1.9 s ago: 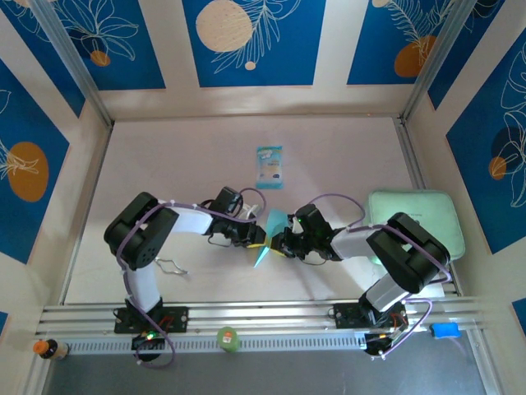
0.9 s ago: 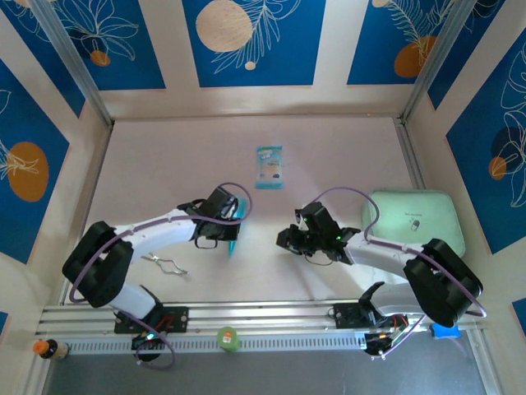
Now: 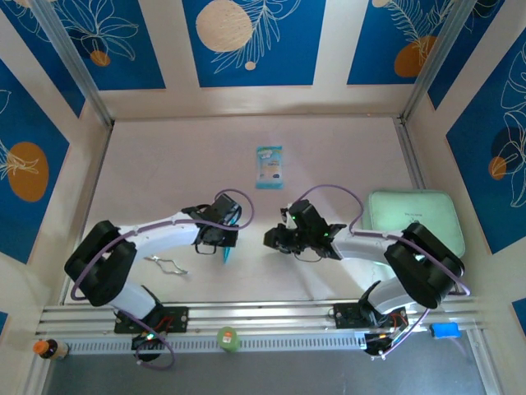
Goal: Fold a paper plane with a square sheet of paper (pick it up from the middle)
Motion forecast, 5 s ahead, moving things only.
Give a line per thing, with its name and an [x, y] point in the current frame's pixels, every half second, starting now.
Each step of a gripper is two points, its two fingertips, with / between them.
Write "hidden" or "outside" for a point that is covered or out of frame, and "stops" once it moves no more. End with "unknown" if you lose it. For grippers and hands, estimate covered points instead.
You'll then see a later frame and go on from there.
robot's left gripper: [228, 239]/[229, 239] [232, 241]/[233, 241] [232, 243]/[235, 243] [234, 242]/[237, 243] [234, 241]/[239, 242] [233, 238]/[241, 240] [233, 237]/[242, 240] [230, 236]/[242, 240] [229, 235]/[242, 239] [230, 237]/[241, 240] [232, 240]/[239, 243]
robot's right gripper: [265, 242]/[268, 243] [245, 229]/[252, 232] [244, 228]/[251, 233] [244, 229]/[250, 233] [249, 233]/[250, 234] stops

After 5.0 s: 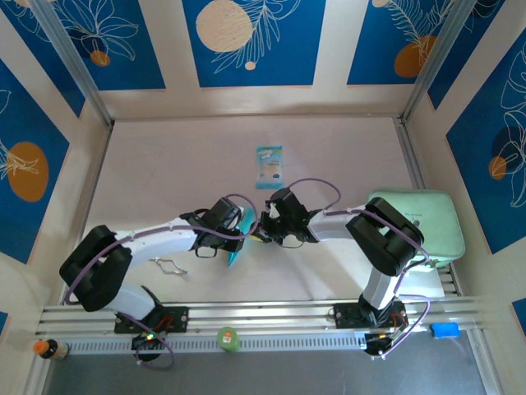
robot's left gripper: [232, 240]/[239, 243] [234, 241]/[241, 243] [236, 242]/[240, 243] [237, 243]/[240, 244] [234, 239]/[235, 240] [235, 241]/[237, 241] [234, 242]/[238, 243] [234, 241]/[243, 243] [234, 240]/[247, 241] [231, 240]/[244, 240] [227, 228]/[242, 227]
robot's right gripper: [250, 233]/[250, 233] [250, 233]/[251, 233] [250, 233]/[251, 233] [249, 232]/[251, 234] [259, 230]/[264, 233] [262, 234]/[267, 237] [262, 234]/[267, 237] [264, 234]/[269, 237] [276, 233]/[281, 237] [280, 234]/[285, 238] [288, 230]/[293, 234]

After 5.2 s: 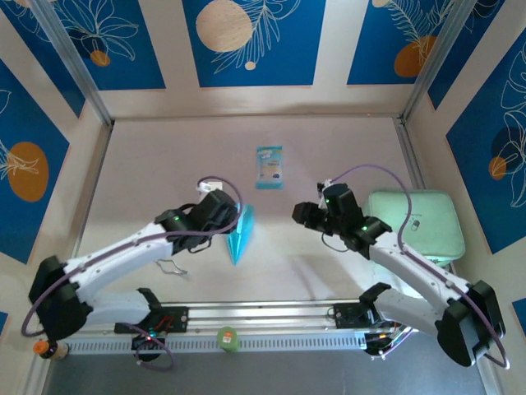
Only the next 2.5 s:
robot's left gripper: [209, 213]/[230, 213] [139, 197]/[171, 195] [145, 194]/[175, 193] [152, 190]/[181, 190] stops
robot's right gripper: [296, 211]/[305, 214] [331, 192]/[349, 191] [330, 189]/[347, 186] [330, 184]/[356, 182] [333, 183]/[360, 183] [333, 182]/[360, 181]

